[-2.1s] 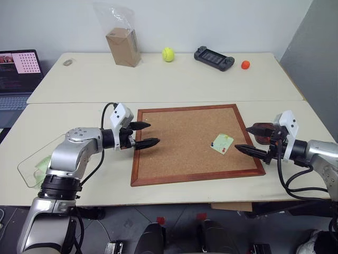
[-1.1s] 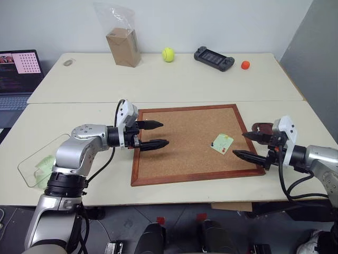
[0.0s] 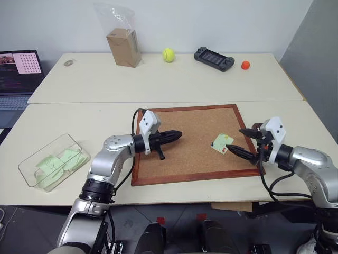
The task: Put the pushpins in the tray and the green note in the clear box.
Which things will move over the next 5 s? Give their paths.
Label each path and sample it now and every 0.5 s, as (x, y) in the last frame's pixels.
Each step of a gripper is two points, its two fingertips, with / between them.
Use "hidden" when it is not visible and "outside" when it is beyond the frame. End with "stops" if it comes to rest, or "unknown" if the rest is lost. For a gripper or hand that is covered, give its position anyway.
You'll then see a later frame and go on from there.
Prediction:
left gripper: (182, 133)/(182, 134) (186, 143)/(186, 145) (186, 145)/(186, 146) stops
right gripper: (238, 130)/(226, 146) (234, 127)/(220, 140) (231, 128)/(217, 139) (227, 130)/(219, 137) (224, 132)/(223, 134) (225, 133)/(223, 134) (226, 131)/(225, 132) (241, 127)/(240, 128) (258, 123)/(257, 124) (269, 122)/(266, 124) (273, 124)/(261, 128)

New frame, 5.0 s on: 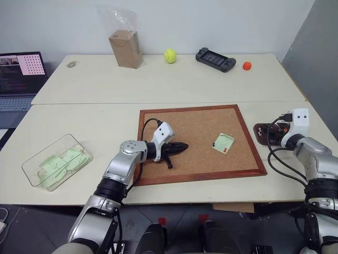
right gripper: (273, 124)/(261, 128) (249, 125)/(238, 136) (226, 140)/(218, 153) (223, 144)/(217, 153) (222, 146)/(220, 149) (222, 142)/(221, 144) (231, 134)/(230, 136) (252, 130)/(251, 131) (270, 126)/(267, 127) (273, 126)/(262, 127) (273, 123)/(258, 127)

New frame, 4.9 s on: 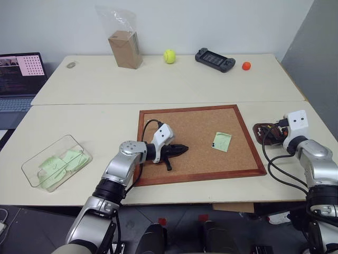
green paper note: (221, 142) (221, 142) (221, 142) (221, 142) (221, 142) (221, 139) (218, 131) (218, 127) (214, 129) (209, 132) (210, 134)
left gripper: (189, 147)/(189, 149) (189, 148)/(189, 149) (189, 148)/(189, 149) (188, 148)/(188, 150) (188, 148)/(188, 150) (188, 149)/(188, 150) (190, 146)/(190, 149) (194, 134)/(198, 143) (199, 123)/(200, 143) (204, 125)/(205, 146) (204, 131)/(206, 141)
right gripper: (275, 124)/(261, 128) (265, 120)/(248, 127) (221, 137)/(210, 153) (213, 138)/(204, 150) (208, 141)/(205, 146) (208, 137)/(207, 139) (209, 122)/(209, 123) (210, 119)/(210, 121) (208, 122)/(207, 124) (203, 125)/(202, 127) (202, 125)/(202, 127)

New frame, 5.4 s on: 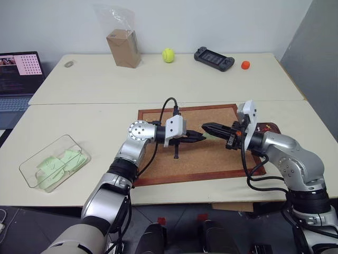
green paper note: (212, 136) (217, 130) (220, 129) (218, 133) (216, 133) (216, 134) (216, 134) (216, 134) (202, 130) (139, 113) (75, 119)
left gripper: (204, 135)/(206, 138) (209, 131)/(211, 133) (213, 131)/(215, 133) (213, 136)/(214, 138) (210, 136)/(212, 138) (211, 136)/(212, 138) (210, 136)/(212, 138) (210, 136)/(212, 138) (197, 132)/(199, 134) (135, 117)/(138, 118) (75, 124)/(77, 124)
right gripper: (202, 125)/(202, 127) (219, 115)/(219, 117) (254, 116)/(253, 118) (270, 122)/(267, 123) (275, 123)/(265, 126) (283, 122)/(268, 126) (283, 121)/(269, 126) (284, 120)/(271, 126) (271, 114)/(257, 118) (220, 115)/(210, 131) (183, 117)/(176, 139)

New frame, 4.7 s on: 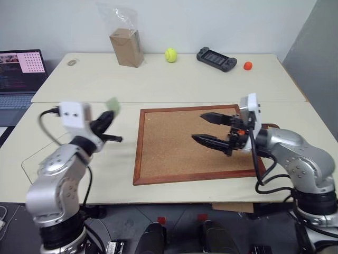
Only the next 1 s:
green paper note: (113, 106) (50, 128) (53, 159)
left gripper: (111, 111)/(114, 112) (51, 132)/(53, 133) (48, 146)/(52, 142)
right gripper: (200, 116)/(191, 136) (172, 117)/(165, 140) (179, 115)/(170, 136)

